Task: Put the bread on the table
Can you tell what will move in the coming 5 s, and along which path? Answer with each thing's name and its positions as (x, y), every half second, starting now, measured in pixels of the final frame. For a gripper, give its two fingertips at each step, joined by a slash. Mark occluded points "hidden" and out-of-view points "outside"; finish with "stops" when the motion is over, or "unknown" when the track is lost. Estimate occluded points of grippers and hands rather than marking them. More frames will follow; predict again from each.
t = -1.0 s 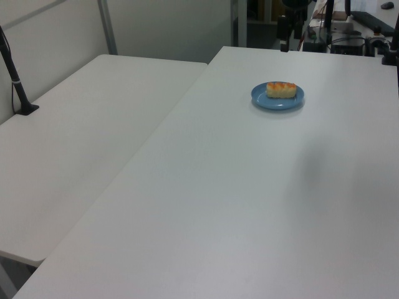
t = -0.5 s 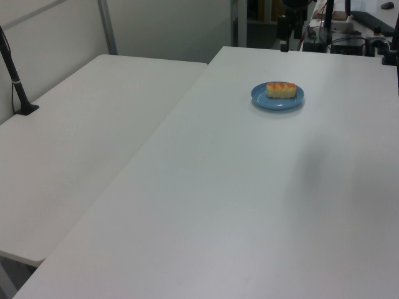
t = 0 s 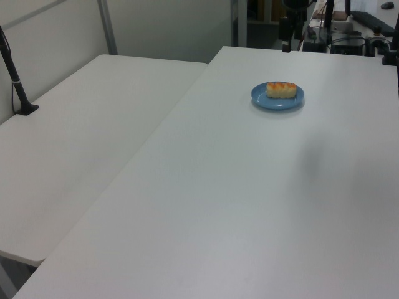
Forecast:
bread loaf with orange crust: (281, 90) (281, 90) (281, 90) (281, 90) (281, 90) (280, 90) (270, 87) (249, 100) (235, 140) (232, 184) (229, 213)
gripper: (298, 40)/(288, 52) (297, 46)/(290, 58) (292, 67)/(287, 79) (285, 82)/(282, 95) (284, 86)/(282, 95) (282, 90)/(281, 94) (272, 86)/(271, 90) (251, 99)/(250, 103) (237, 140)/(234, 145) (234, 186)/(230, 192) (234, 209)/(225, 220)

